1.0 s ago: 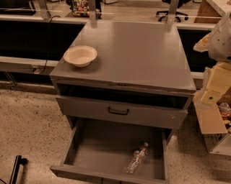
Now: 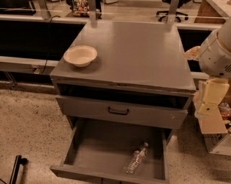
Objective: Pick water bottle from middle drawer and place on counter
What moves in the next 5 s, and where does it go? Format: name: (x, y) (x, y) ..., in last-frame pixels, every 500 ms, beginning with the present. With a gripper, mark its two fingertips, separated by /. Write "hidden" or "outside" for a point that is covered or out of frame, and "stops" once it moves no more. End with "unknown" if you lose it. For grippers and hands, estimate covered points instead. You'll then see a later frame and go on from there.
clear plastic water bottle: (137, 158) (137, 158) (137, 158) (137, 158) (137, 158) (137, 158) (137, 158) (137, 158) (137, 158) (135, 155) (136, 148)
robot gripper with yellow fingers: (184, 55)/(199, 116) (170, 68)/(191, 124) (153, 96)/(182, 144) (148, 110)/(182, 152) (140, 123)/(175, 158) (130, 135)/(165, 163) (124, 143)/(157, 166) (121, 150)/(150, 169) (118, 157)/(142, 171) (122, 157)/(137, 167) (123, 151)/(137, 161)

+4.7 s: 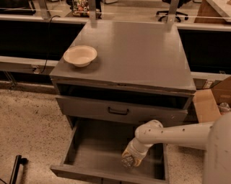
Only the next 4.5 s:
clear plastic water bottle: (135, 153) (136, 146) (144, 136) (151, 120) (149, 95) (132, 70) (126, 60) (115, 56) (110, 56) (107, 59)
robot gripper with yellow fingers: (122, 156)/(136, 166) (123, 149)/(138, 158) (131, 138)/(145, 148) (137, 123)/(151, 133) (134, 99)/(149, 109) (117, 72)/(134, 84) (114, 61)/(129, 73) (105, 57)/(120, 69) (98, 58)/(115, 70) (95, 55)/(121, 74)

